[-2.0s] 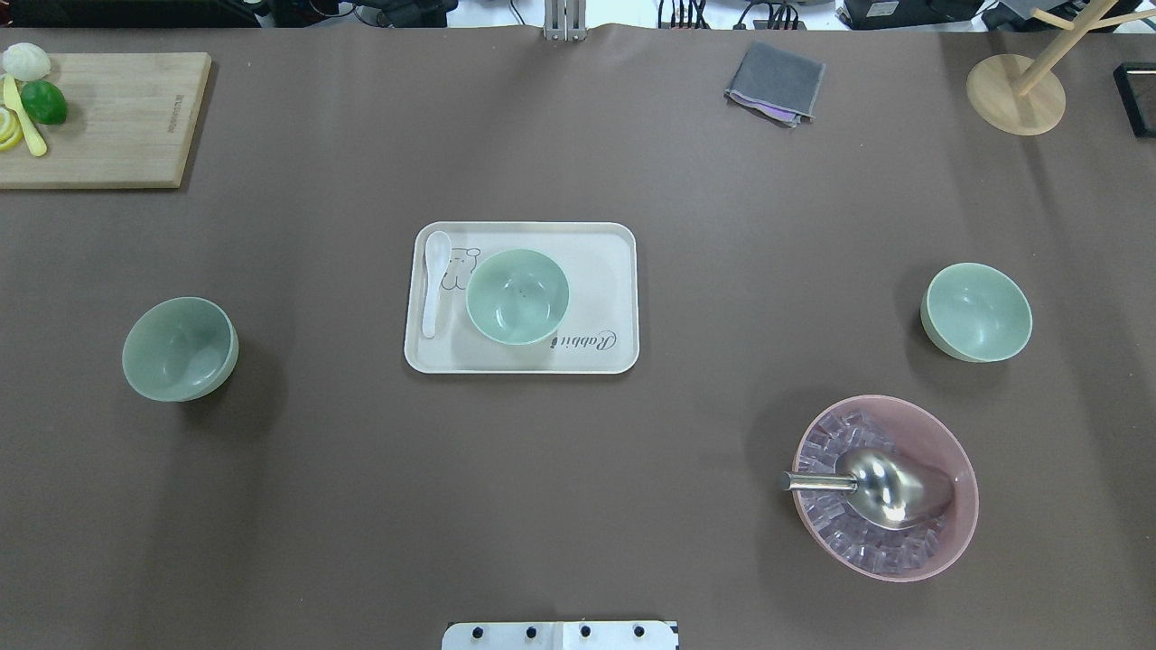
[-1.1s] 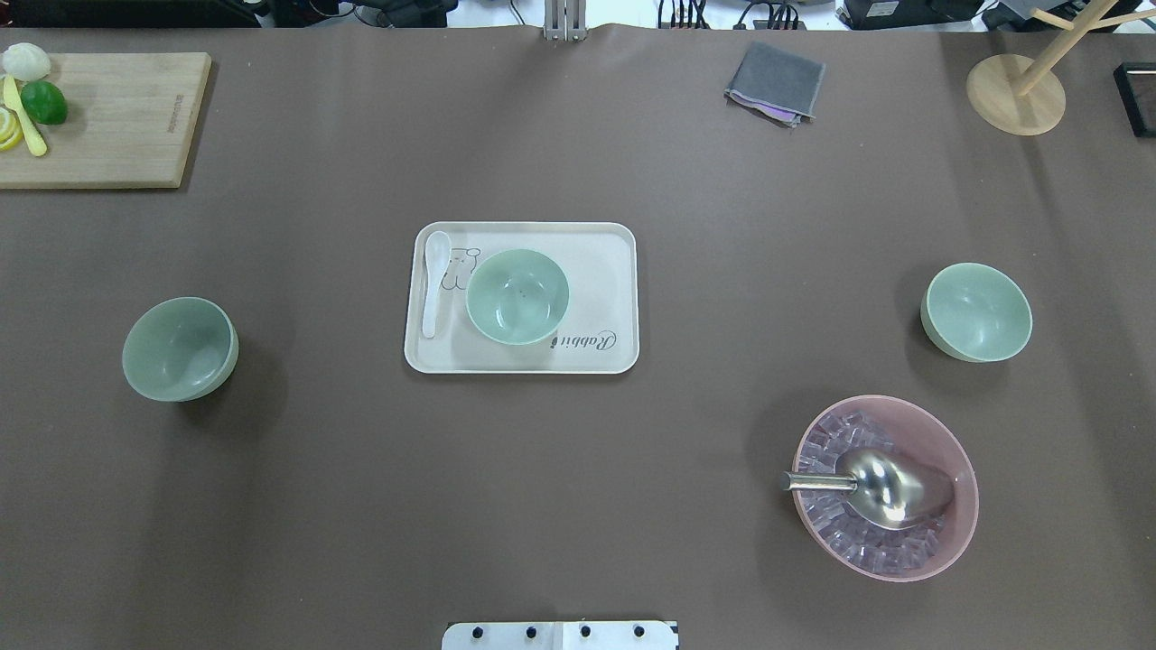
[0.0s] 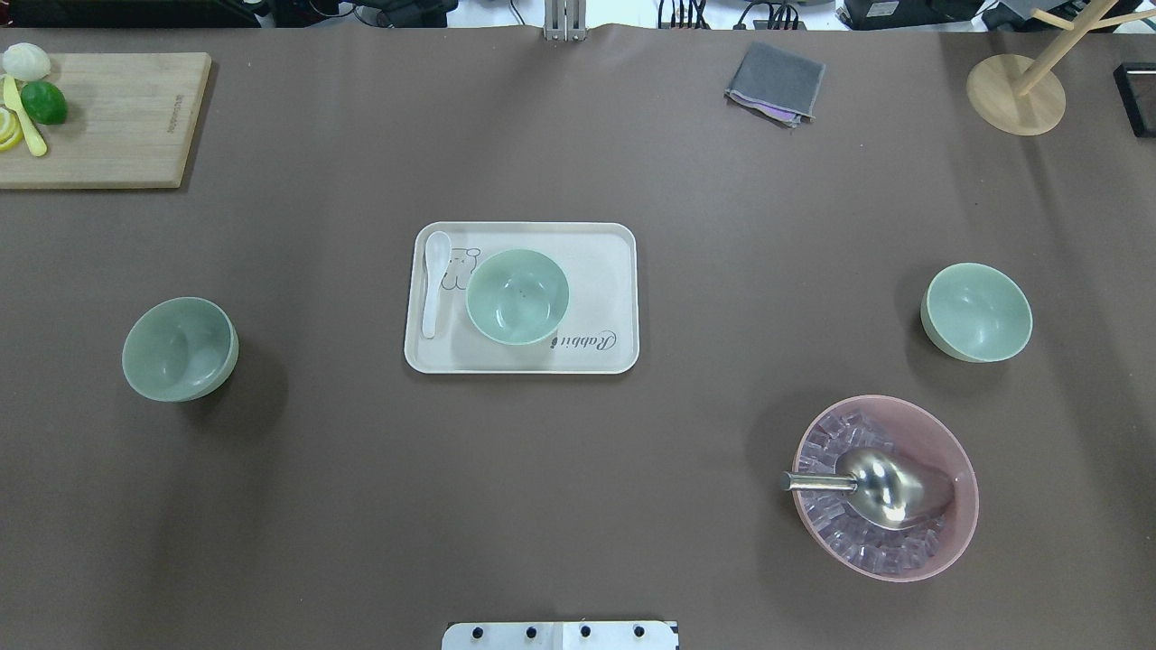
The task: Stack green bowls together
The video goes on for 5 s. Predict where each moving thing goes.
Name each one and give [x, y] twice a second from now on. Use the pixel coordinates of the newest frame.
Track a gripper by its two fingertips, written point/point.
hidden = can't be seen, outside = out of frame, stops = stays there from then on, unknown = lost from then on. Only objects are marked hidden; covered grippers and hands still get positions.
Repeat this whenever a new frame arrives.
green bowl: [977, 312] [977, 312] [977, 312] [977, 312] [977, 312] [977, 312] [966, 304] [945, 288] [925, 273] [855, 219] [782, 198]
robot's left gripper: outside outside outside outside/[44, 230] outside/[61, 233] outside/[70, 237] [7, 236]/[79, 238] [18, 242]/[89, 245] [54, 264]/[121, 269] [70, 290]/[133, 296] [95, 322]/[155, 327]
robot's right gripper: outside [1139, 243]/outside [1057, 248]/[1121, 244] [1019, 272]/[1081, 266] [1008, 288]/[1067, 282] [999, 302]/[1049, 295] [999, 309]/[1034, 304] [1008, 309]/[1012, 309] [962, 274]/[965, 274] [896, 225]/[899, 225] [822, 209]/[825, 210]

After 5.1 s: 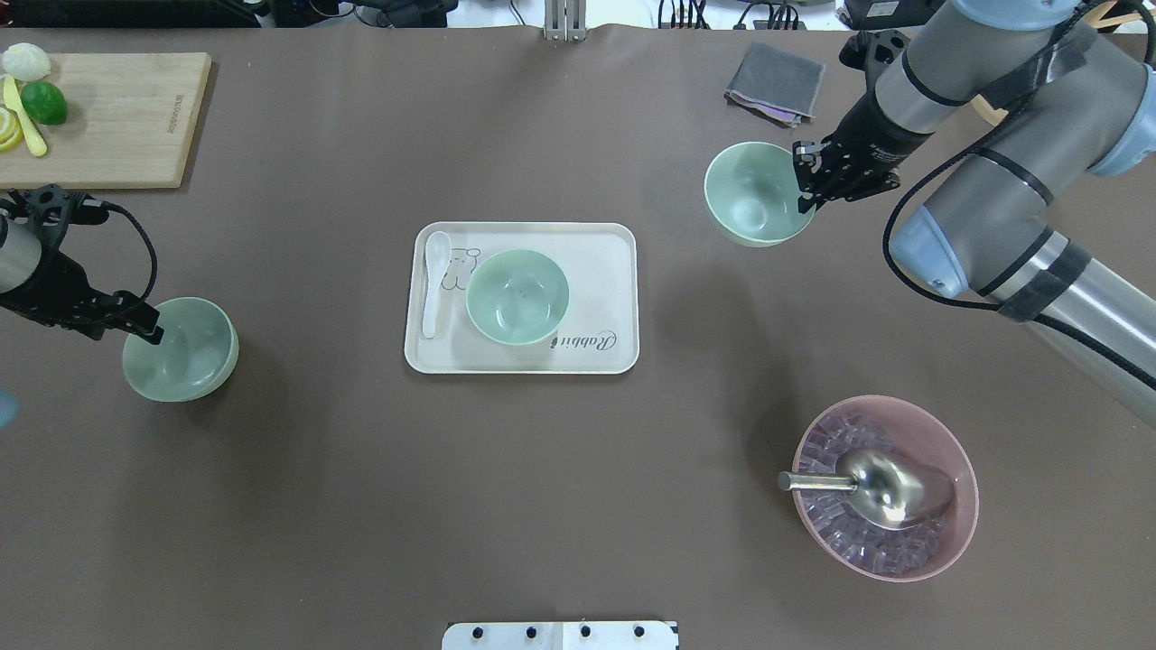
green bowl: [760, 193] [704, 194] [650, 200] [594, 212] [551, 230] [522, 246] [512, 260] [508, 271] [511, 281] [514, 291] [515, 292]
green bowl: [181, 348] [183, 348] [192, 347] [219, 335] [251, 314] [275, 303] [277, 303] [280, 300] [292, 292] [304, 285] [399, 274]
robot's left gripper: [99, 331]/[157, 336] [121, 345]/[150, 347] [146, 346]/[148, 346] [174, 333]/[177, 333] [211, 312]/[213, 312] [228, 304]/[230, 305] [229, 304]/[232, 304] [231, 304]/[234, 304] [232, 303]/[235, 303] [249, 297]/[252, 297] [359, 266]/[361, 266]
robot's right gripper: [802, 208]/[805, 209] [752, 210]/[755, 211] [699, 219]/[703, 220] [640, 234]/[644, 235] [599, 253]/[602, 255] [569, 270]/[573, 271] [559, 283]/[562, 284] [556, 293]/[560, 294] [549, 300]/[564, 306] [533, 278]/[595, 303] [660, 218]/[724, 247]

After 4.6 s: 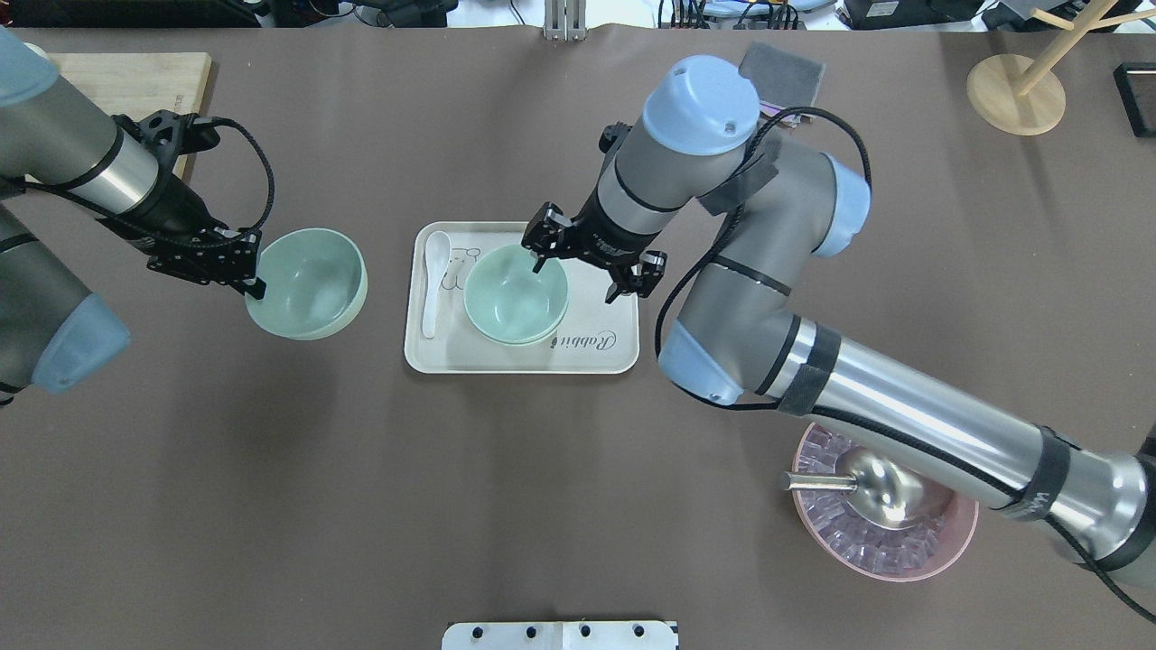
green bowl: [305, 283] [415, 272] [500, 269] [516, 279] [524, 276] [522, 276] [517, 282] stops
robot's left gripper: [259, 292]/[261, 292] [379, 268]/[382, 267] [450, 285]/[452, 284] [462, 294]/[464, 293] [473, 290]/[476, 290] [473, 289]/[475, 289] [451, 286]/[488, 278] [399, 264]/[465, 248] [225, 265]/[294, 259] outside/[34, 278] outside
robot's right gripper: [543, 269]/[607, 296] [682, 210]/[746, 239] [804, 192]/[866, 215] [860, 198]/[922, 215] [865, 201]/[927, 217] [865, 201]/[927, 217] [865, 200]/[927, 216] [886, 189]/[948, 206] [1000, 187]/[1063, 193] [1108, 205]/outside outside

